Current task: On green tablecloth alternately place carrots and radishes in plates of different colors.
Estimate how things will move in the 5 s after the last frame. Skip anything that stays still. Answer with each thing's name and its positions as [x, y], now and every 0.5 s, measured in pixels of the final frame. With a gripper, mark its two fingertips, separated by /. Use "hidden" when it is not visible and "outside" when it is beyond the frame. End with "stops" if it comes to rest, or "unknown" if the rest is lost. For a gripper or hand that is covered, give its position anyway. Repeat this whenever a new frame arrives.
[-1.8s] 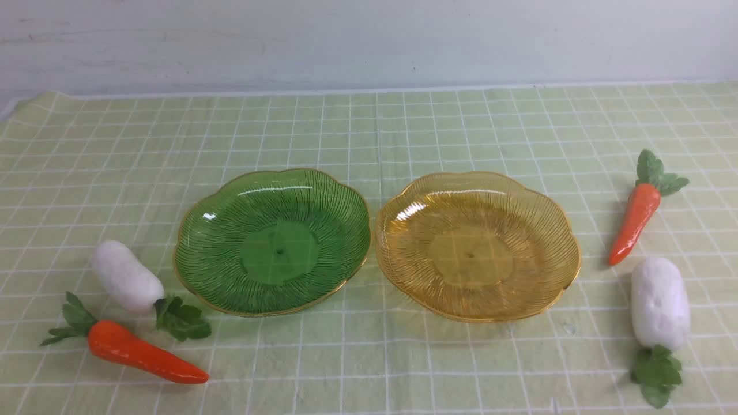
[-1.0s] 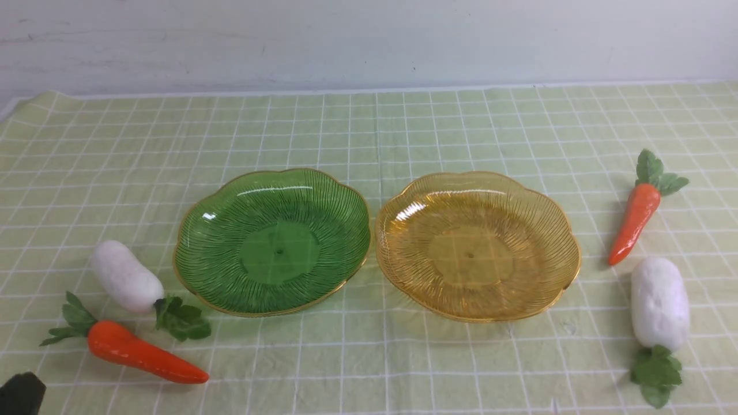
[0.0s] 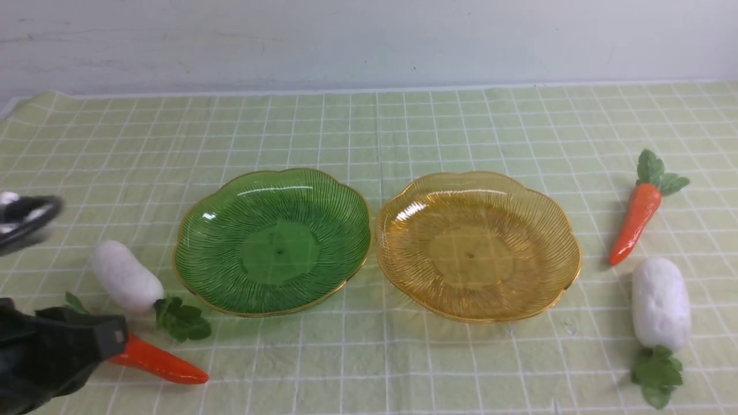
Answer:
orange carrot with leaves: [127, 345] [127, 345] [127, 345] [175, 284] [223, 223] [262, 213] [273, 229] [280, 239] stops
orange carrot with leaves: [643, 205] [643, 205] [643, 205] [643, 205] [643, 205] [643, 205] [640, 138] [523, 127] [333, 199] [306, 239] [306, 239]
white radish with leaves: [145, 289] [145, 289] [145, 289] [145, 289] [145, 289] [145, 289] [145, 289] [145, 289] [145, 289] [135, 286] [117, 243]
robot's left gripper: [120, 327]/[120, 327] [127, 351]/[128, 351] [109, 373]/[161, 343] [77, 395]/[102, 386] [105, 245]/[130, 244] [251, 241]/[271, 242] [227, 225]/[270, 223] [26, 218]/[26, 218] [68, 273]/[99, 255] [85, 292]/[137, 260] [96, 238]/[130, 219]
robot's right gripper: outside outside outside outside [702, 194]/[702, 194] [636, 200]/[659, 204] [623, 216]/[652, 221] [497, 107]/[515, 111] [319, 206]/[348, 212] [331, 149]/[370, 153] [525, 117]/[552, 112]

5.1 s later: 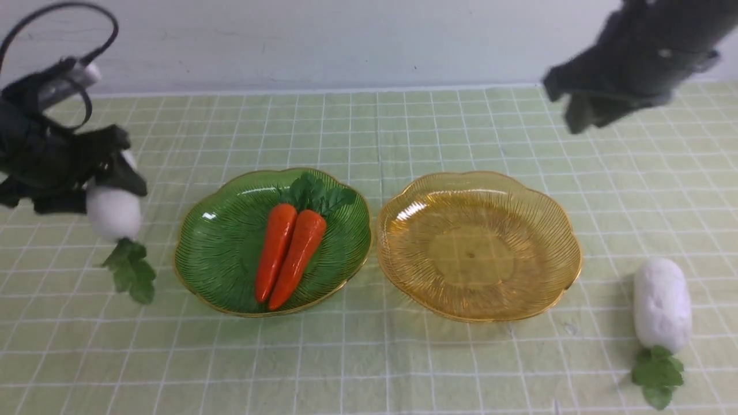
white radish with leaves: [119, 219] [387, 196] [446, 266] [453, 264] stops
white radish with leaves: [660, 326] [660, 326] [650, 317] [582, 252] [531, 223] [517, 253] stops
robot's left gripper: [112, 203]/[146, 187] [397, 174]/[430, 170] [428, 221]/[474, 214] [331, 134]/[332, 134] [166, 165]/[166, 165] [87, 220]/[87, 220] outside [2, 240]/[2, 240] outside outside [31, 405]/[31, 405]
robot's right gripper: [582, 128]/[602, 123] [687, 271]/[710, 274] [636, 284]/[698, 294] [617, 227]/[659, 239] [510, 192]/[544, 200] [545, 142]/[578, 149] outside outside outside stops

